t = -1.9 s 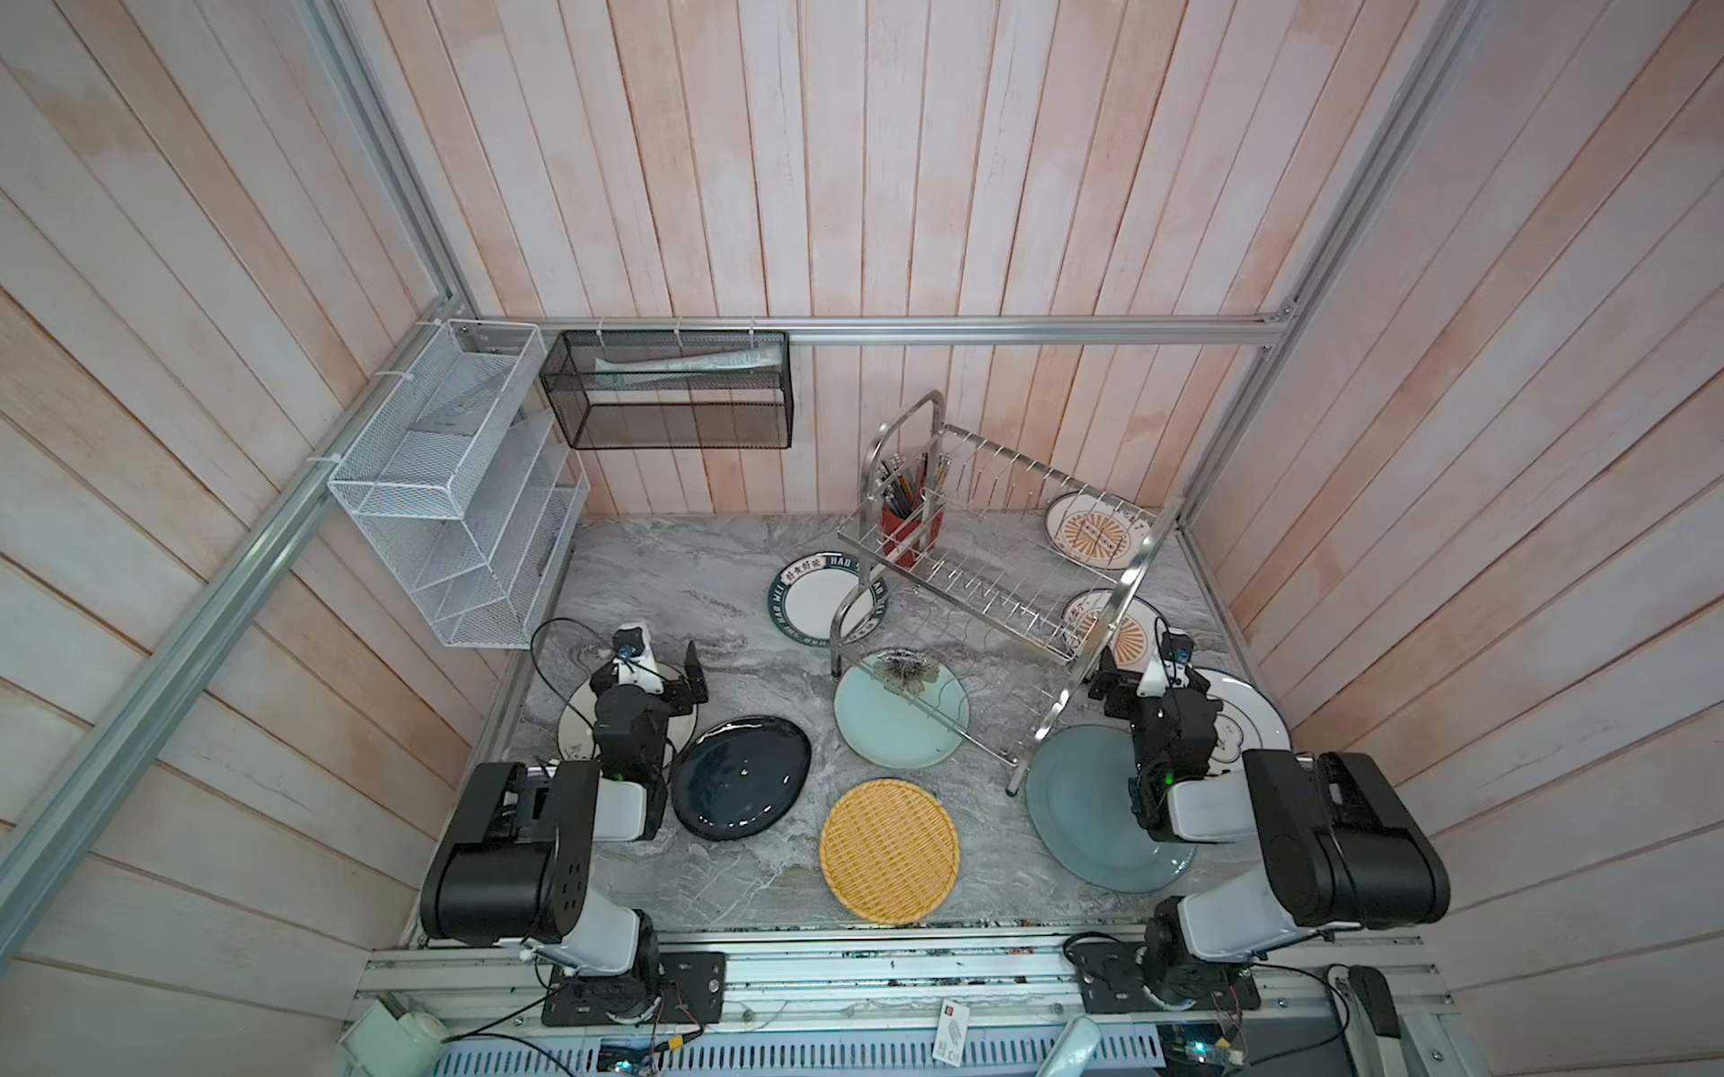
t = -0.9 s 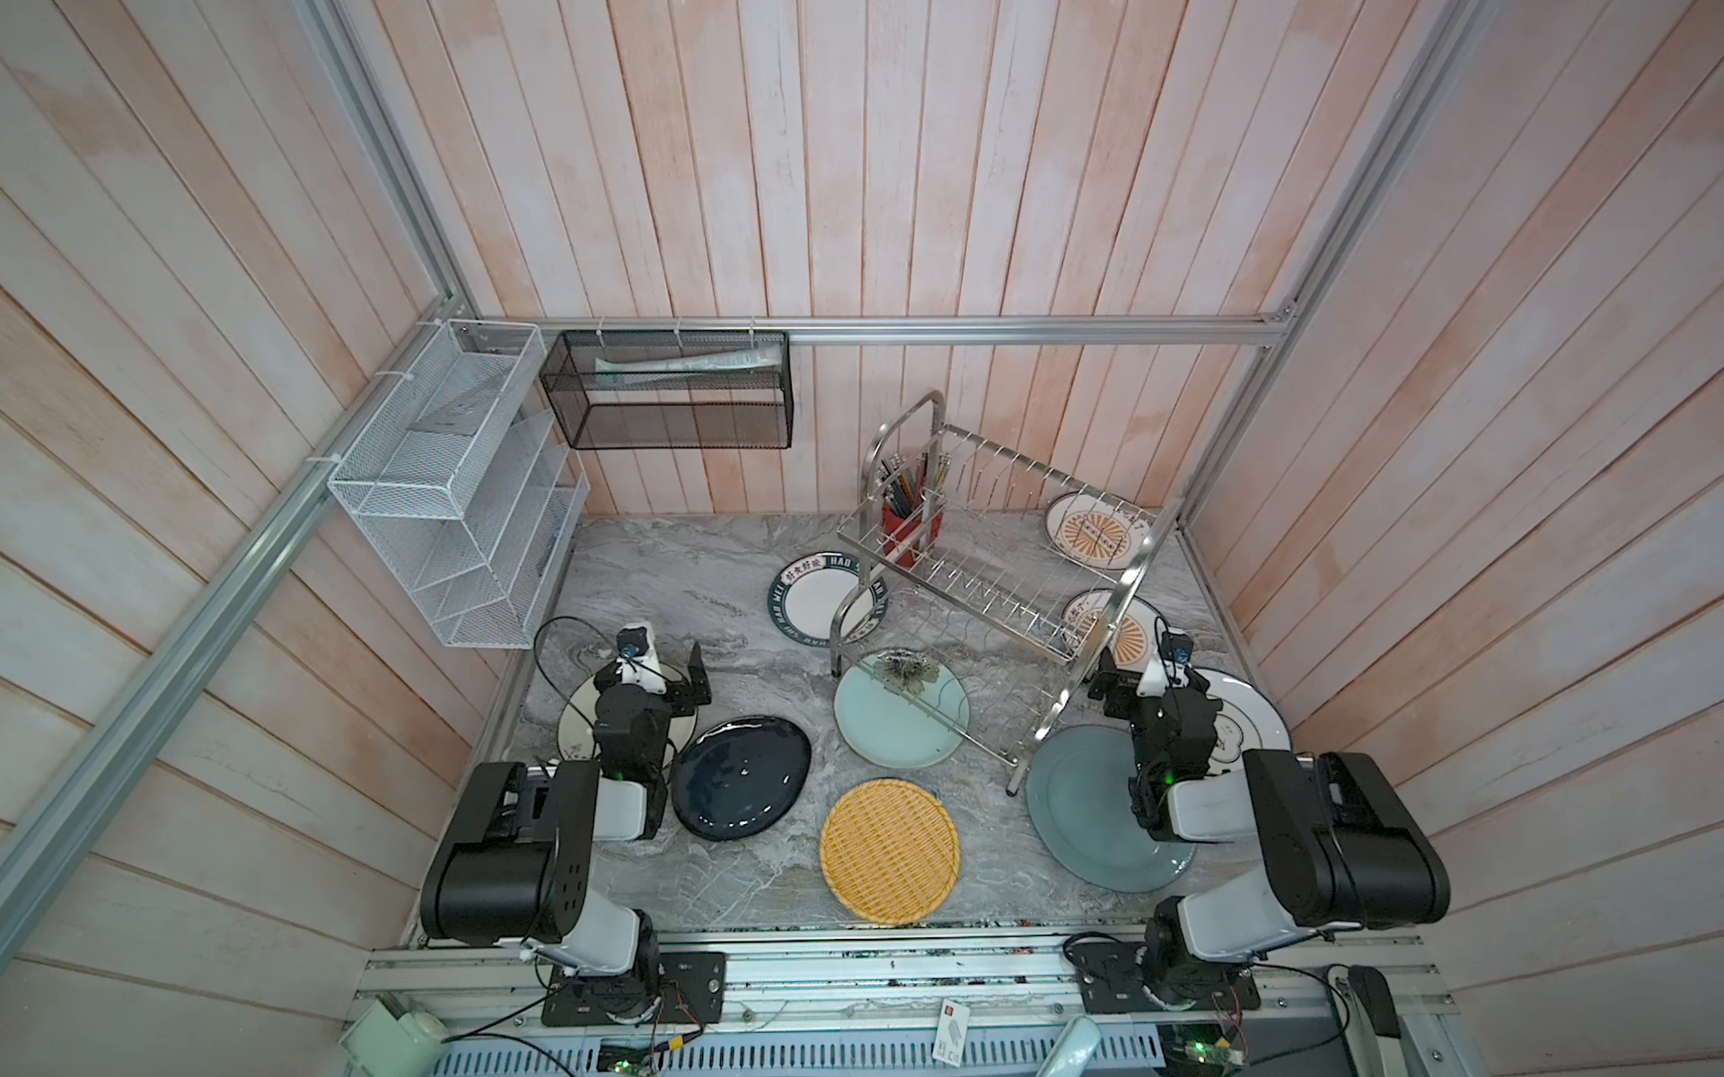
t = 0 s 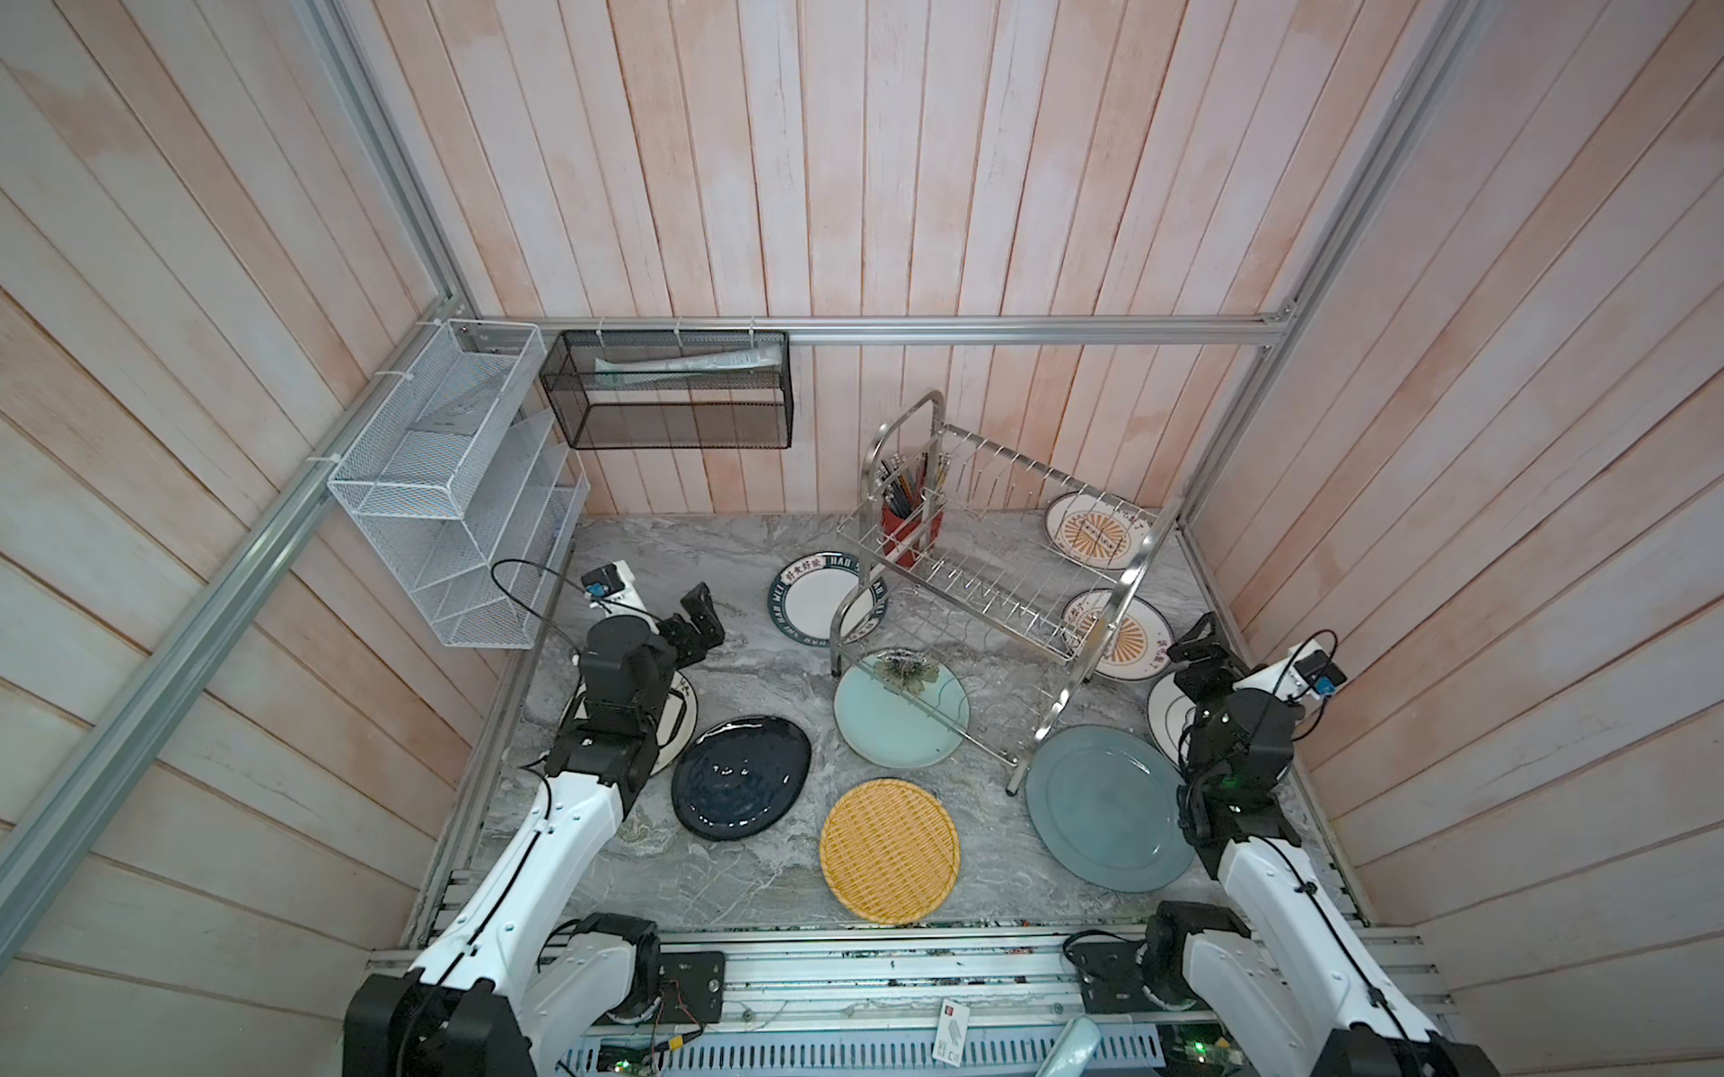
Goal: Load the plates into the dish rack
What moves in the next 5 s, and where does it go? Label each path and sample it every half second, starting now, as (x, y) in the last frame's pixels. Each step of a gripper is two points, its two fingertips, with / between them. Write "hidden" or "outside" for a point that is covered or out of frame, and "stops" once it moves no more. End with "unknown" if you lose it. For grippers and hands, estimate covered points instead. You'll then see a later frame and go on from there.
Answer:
chrome wire dish rack: (986, 579) (986, 579) (980, 579) (979, 579) (979, 581) (946, 575) (913, 570) (889, 565) (905, 560) stops
white plate with green lettered rim: (827, 598) (827, 598) (827, 598) (827, 598) (820, 599) (783, 604) (746, 610) (716, 614) stops
left gripper: (663, 609)/(703, 584) (711, 660)/(749, 660) (798, 614)/(812, 625) (840, 589)/(845, 603) (844, 592)/(847, 606) (823, 617)/(826, 634) (801, 642)/(806, 662) (787, 664)/(793, 685) (805, 660)/(814, 679) (800, 650)/(815, 658) (749, 660)/(774, 662)
right gripper: (1169, 646)/(1210, 614) (1075, 692)/(1094, 670) (1061, 721)/(1073, 695) (1076, 725)/(1088, 702) (1088, 702)/(1103, 681) (1058, 672)/(1071, 651) (1028, 641)/(1039, 621) (1012, 612)/(1021, 593) (1051, 584)/(1072, 571) (1072, 596)/(1079, 567) (1070, 625)/(1063, 585)

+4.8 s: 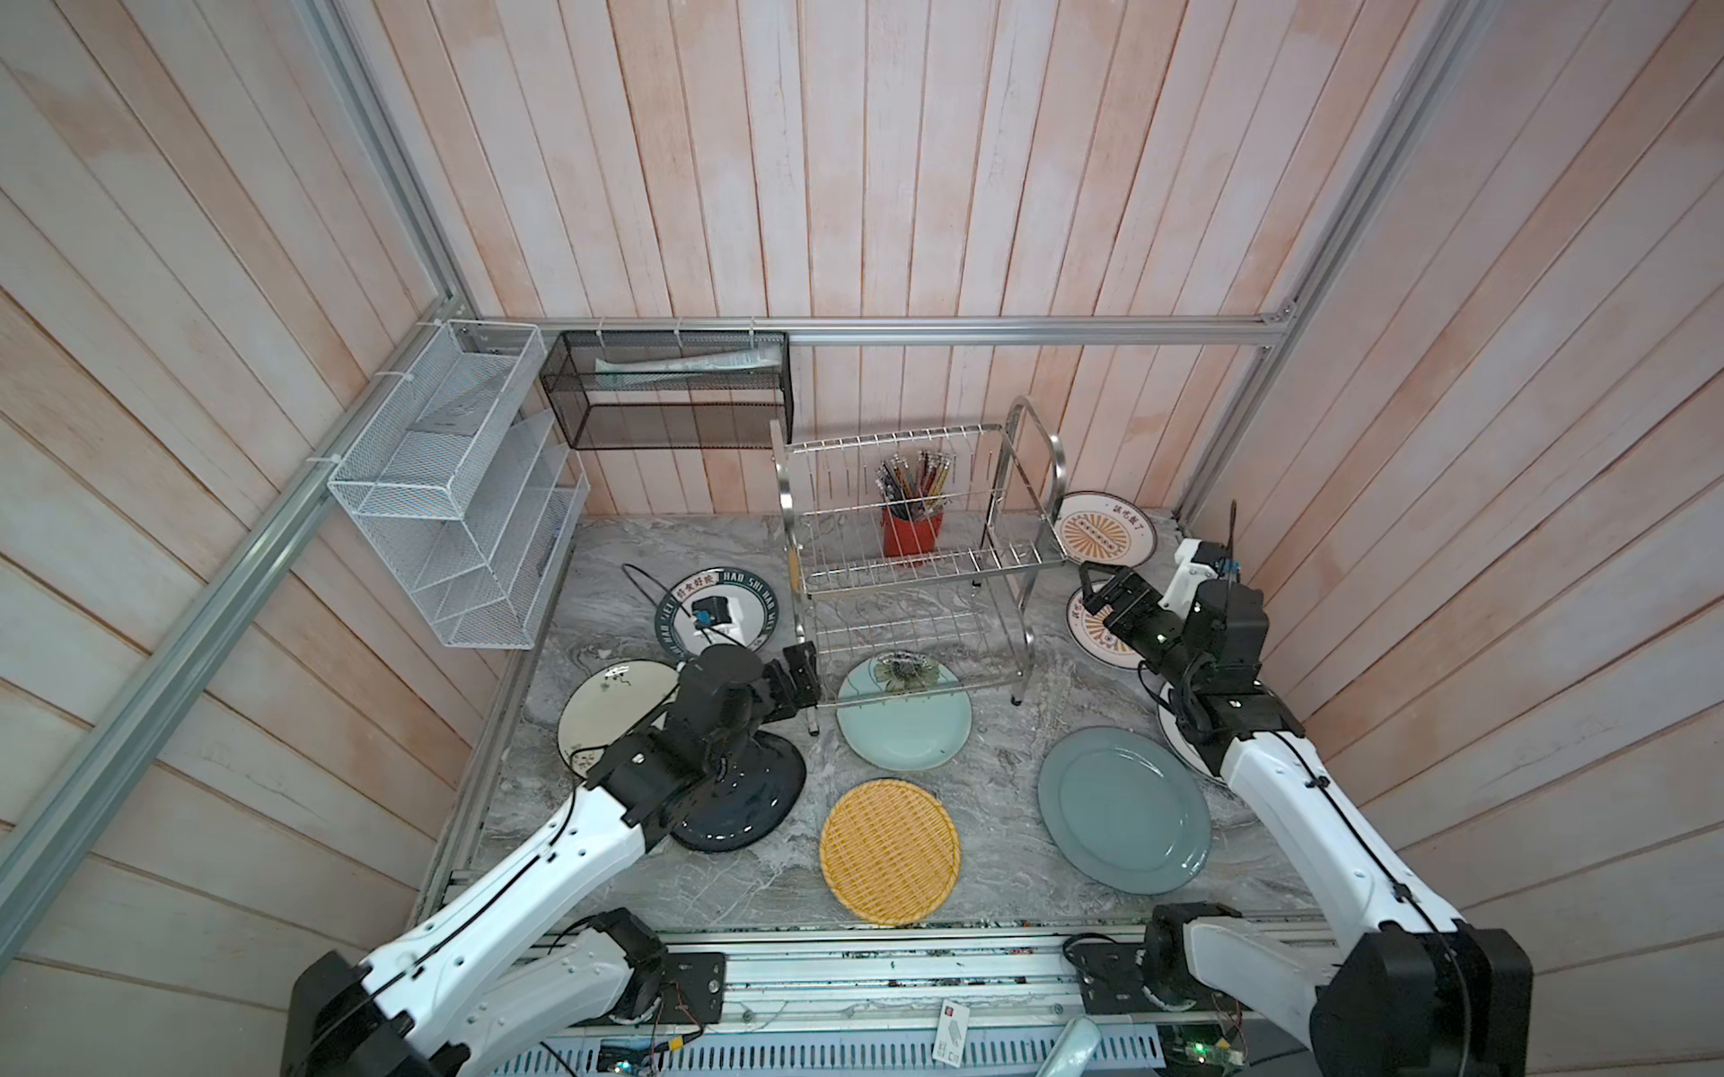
cream floral plate: (625, 722) (625, 722) (625, 722) (625, 722) (625, 722) (627, 709) (619, 705) (612, 709) (624, 696) (651, 666) (702, 670)
left gripper: (797, 644)/(816, 646) (676, 684)/(712, 687) (604, 715)/(644, 718) (607, 733)/(632, 734) (609, 751)/(620, 751) (604, 746)/(615, 747) (600, 752)/(611, 755) (588, 754)/(599, 757) (593, 740)/(603, 744) (617, 714)/(623, 721) (657, 715)/(661, 723)
right gripper: (1086, 603)/(1083, 565) (1047, 659)/(1034, 614) (1015, 696)/(994, 648) (994, 705)/(969, 658) (973, 714)/(943, 668) (975, 713)/(944, 667) (979, 708)/(949, 660) (980, 702)/(951, 652) (980, 700)/(951, 650) (965, 702)/(934, 658) (918, 704)/(891, 669)

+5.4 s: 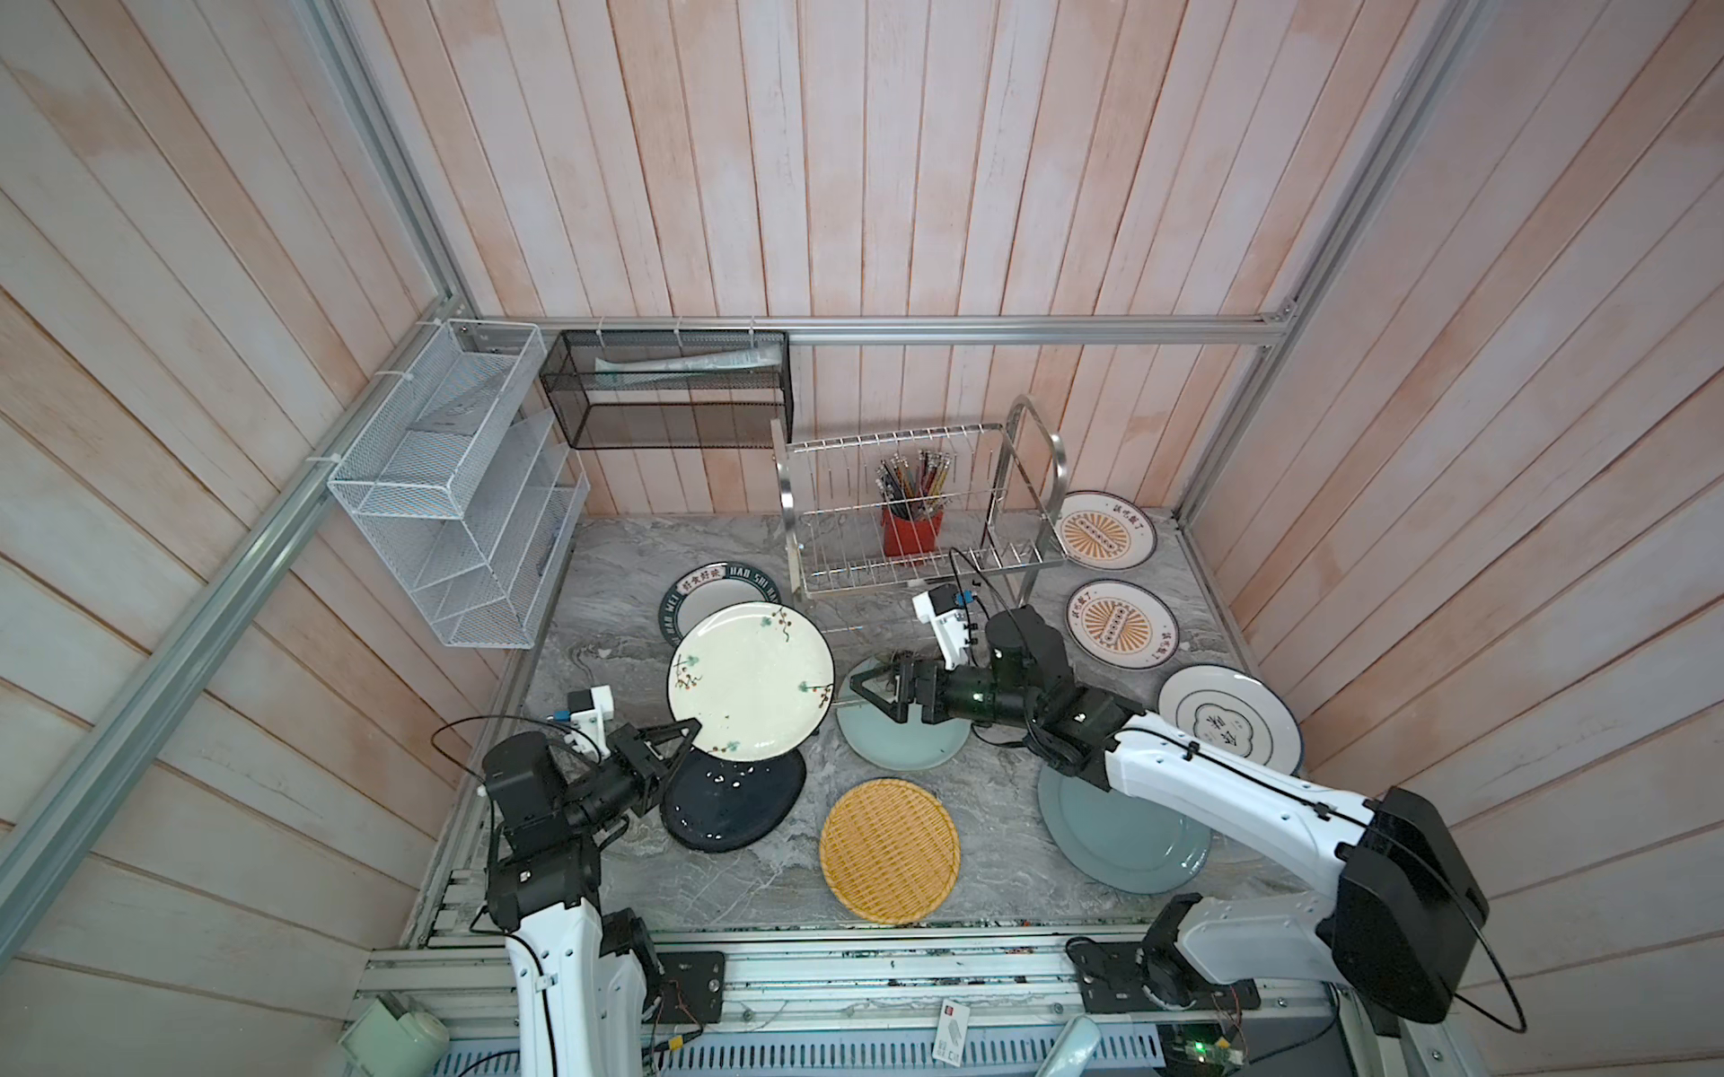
cream floral plate: (751, 681) (781, 700) (788, 709) (802, 728) (905, 730) (971, 592) (1006, 450) (1014, 424) (1009, 439) (1003, 449) (1004, 458)
left gripper: (695, 722)/(698, 730) (722, 735)/(722, 743) (729, 736)/(728, 745) (735, 725)/(732, 738) (725, 688)/(726, 700) (717, 670)/(733, 683) (710, 668)/(742, 682) stops
right gripper: (870, 705)/(849, 679) (840, 695)/(832, 684) (845, 695)/(840, 687) (859, 710)/(857, 702) (970, 722)/(967, 711) (1040, 598)/(1040, 584) (1053, 468)/(1057, 455) (1010, 440)/(1020, 434) (1000, 446)/(1011, 440) stops

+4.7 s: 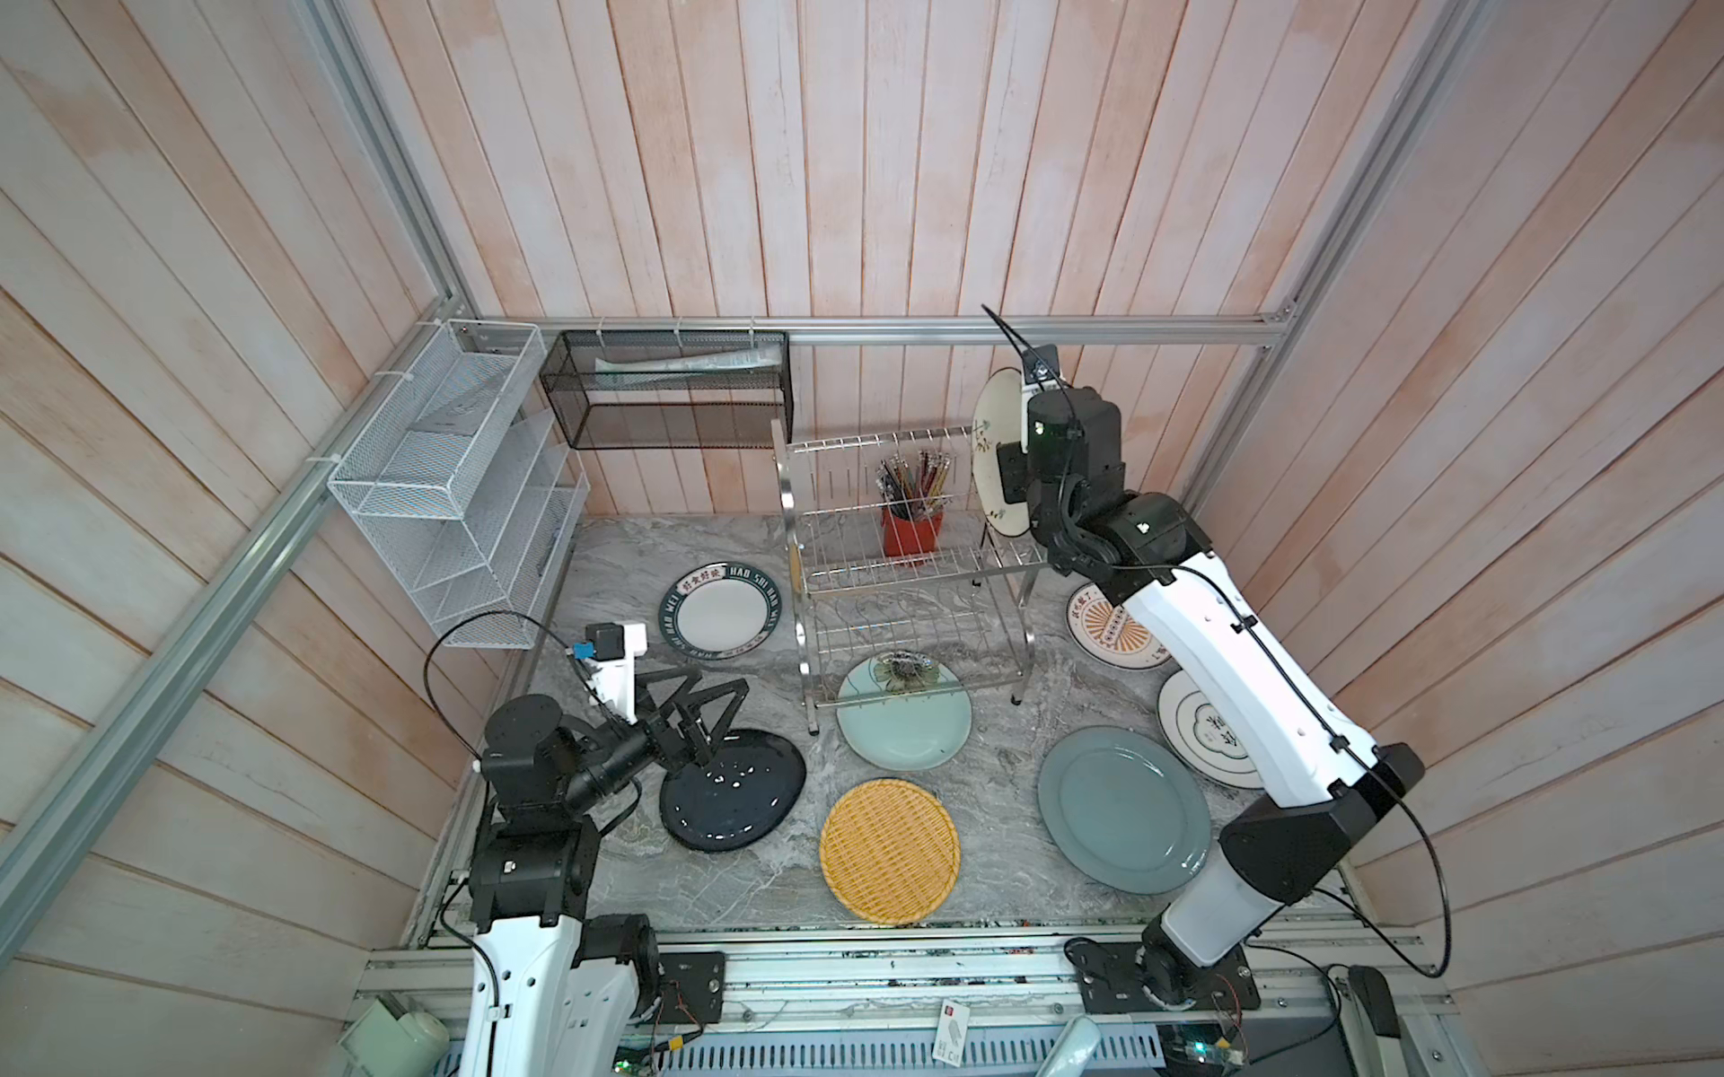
left gripper: (700, 668)/(746, 684) (700, 668)/(746, 684) (700, 668)/(746, 684) (700, 668)/(746, 684) (700, 668)/(746, 684) (695, 666)/(743, 677) (690, 673)/(736, 679) (673, 665)/(713, 674) (664, 640)/(693, 652) stops
right gripper: (997, 452)/(1008, 447) (997, 462)/(1008, 457) (999, 463)/(1010, 458) (1009, 458)/(1035, 453) (1015, 445)/(1060, 440) (1038, 511)/(1109, 497) (1027, 610)/(1100, 587) (988, 702)/(1041, 674) (979, 722)/(1025, 691) stops

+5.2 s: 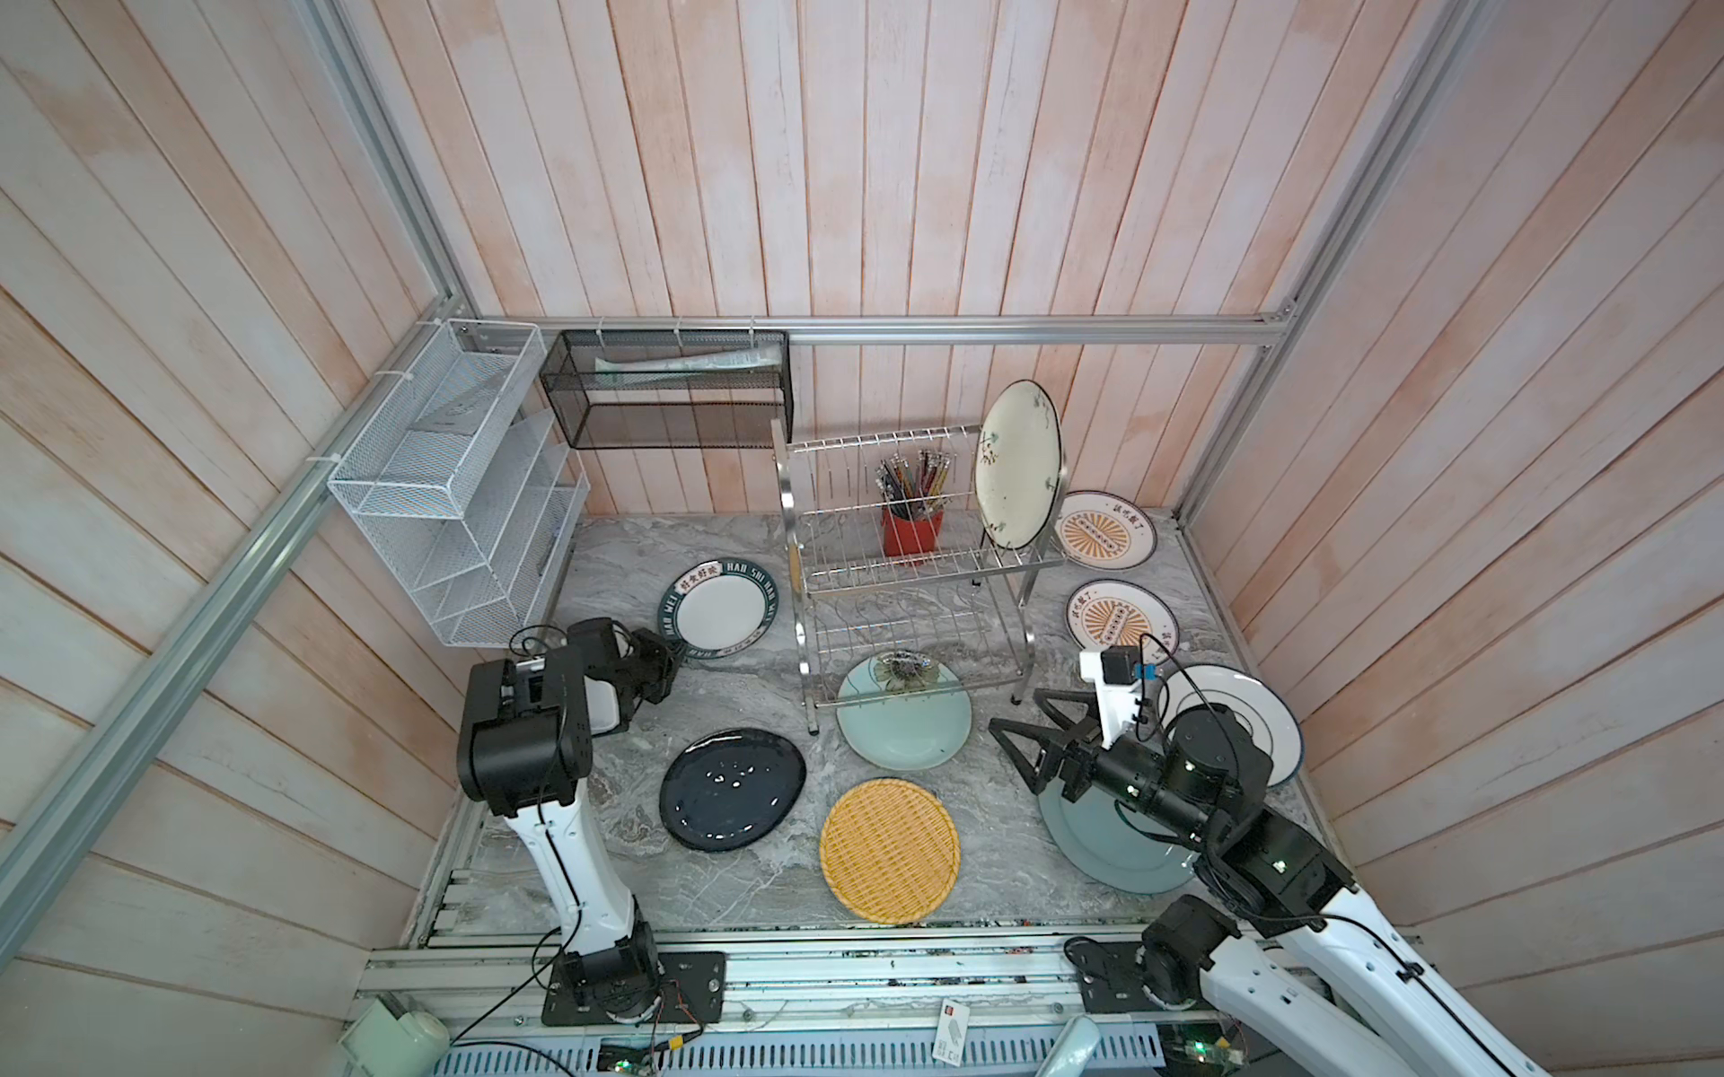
white plate with green lettered rim: (716, 606) (698, 617) (668, 652) (757, 708) (851, 724) (860, 684) (865, 690) (865, 697) (865, 697) (910, 706) (923, 646)
left gripper: (676, 638)/(684, 646) (655, 652)/(660, 660) (617, 695)/(622, 703) (692, 738)/(692, 746) (781, 722)/(779, 730) (792, 679)/(790, 689) (798, 682)/(795, 690) (800, 689)/(797, 697) (802, 687)/(800, 700) stops
right gripper: (989, 722)/(1034, 692) (999, 724)/(1045, 700) (991, 716)/(1040, 695) (970, 689)/(1018, 679) (967, 687)/(1013, 676) (949, 682)/(972, 677) (921, 697)/(924, 686) (924, 692)/(927, 684) (924, 694)/(927, 686) (974, 703)/(976, 695) (999, 641)/(1004, 633)

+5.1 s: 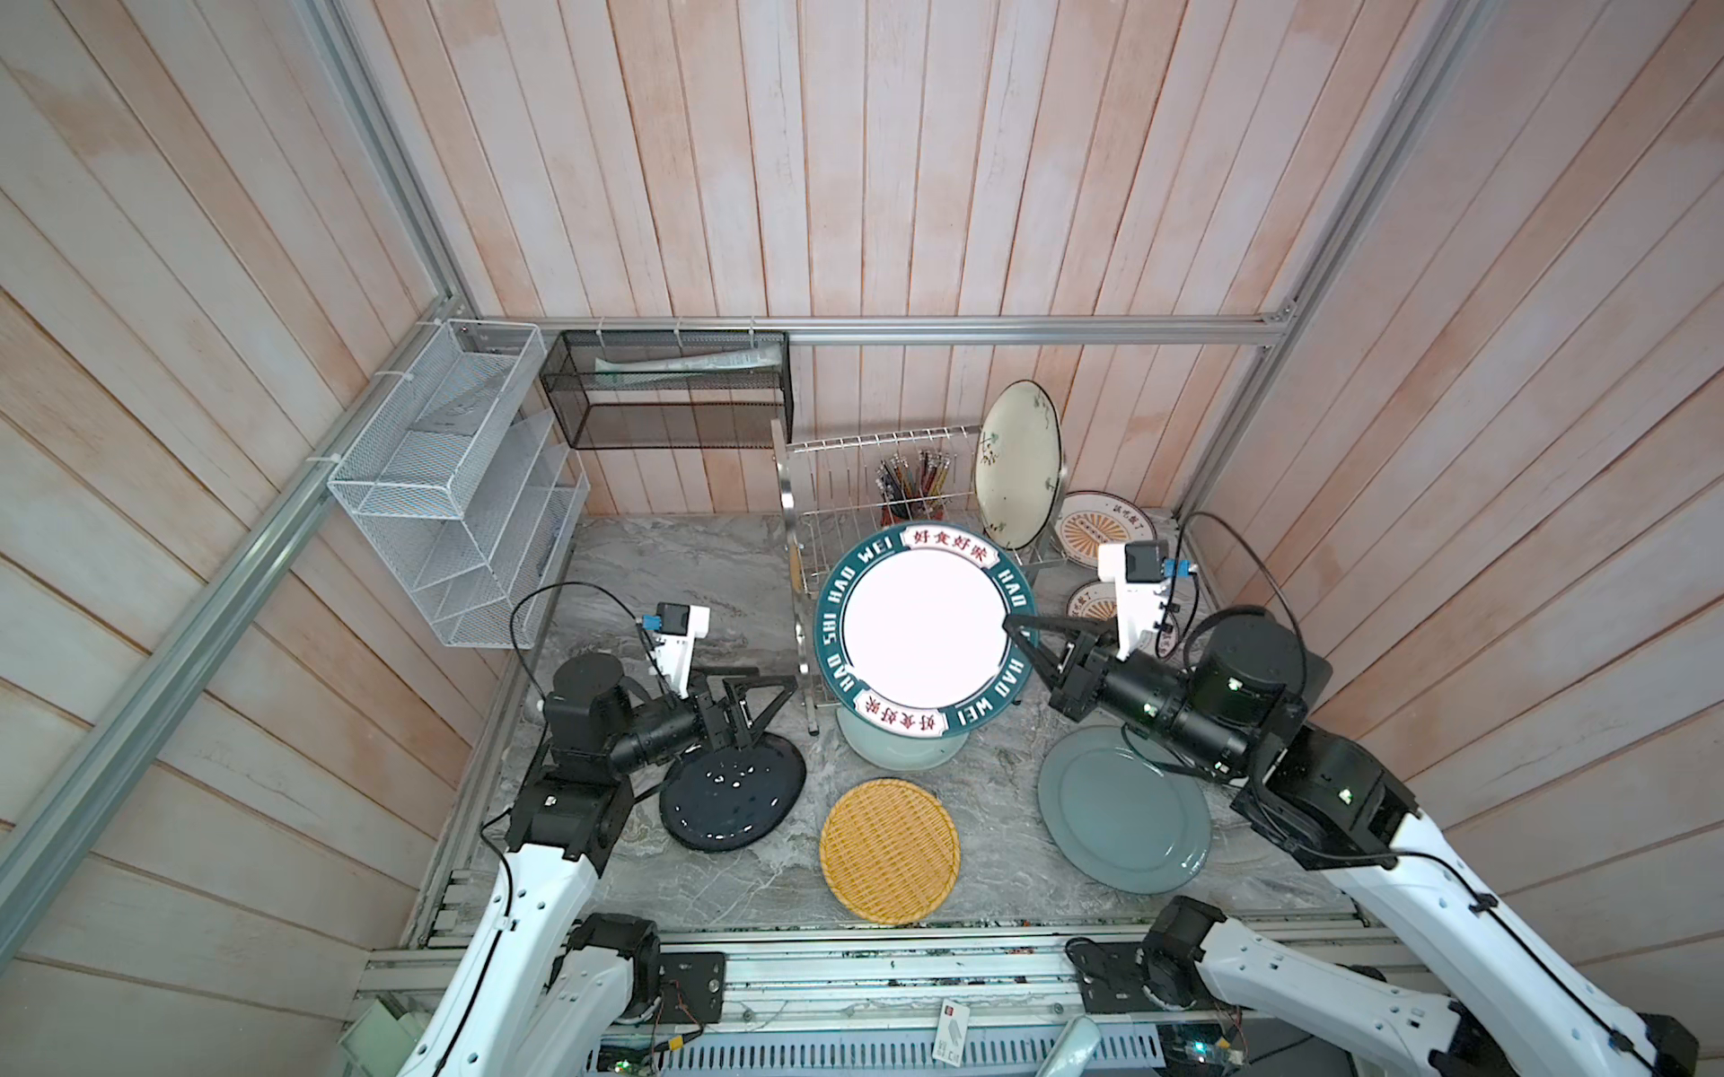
white plate with green lettered rim: (924, 630) (959, 487) (986, 405) (994, 423) (994, 442) (994, 451) (994, 461) stops
left gripper: (795, 676)/(795, 689) (751, 683)/(781, 703) (724, 686)/(772, 711) (722, 684)/(770, 711) (722, 685)/(770, 712) (722, 687)/(770, 714) (722, 687)/(770, 714) (722, 687)/(770, 714) (716, 691)/(766, 702) (678, 728)/(719, 730) (660, 749)/(695, 762)
right gripper: (1002, 625)/(1008, 617) (990, 505)/(999, 499) (981, 438)/(992, 432) (976, 452)/(986, 446) (970, 465)/(981, 460) (966, 472)/(977, 466) (965, 480)/(975, 475) (967, 479)/(986, 474) (977, 480)/(1028, 472) (1004, 590)/(1066, 579) (975, 676)/(1040, 665)

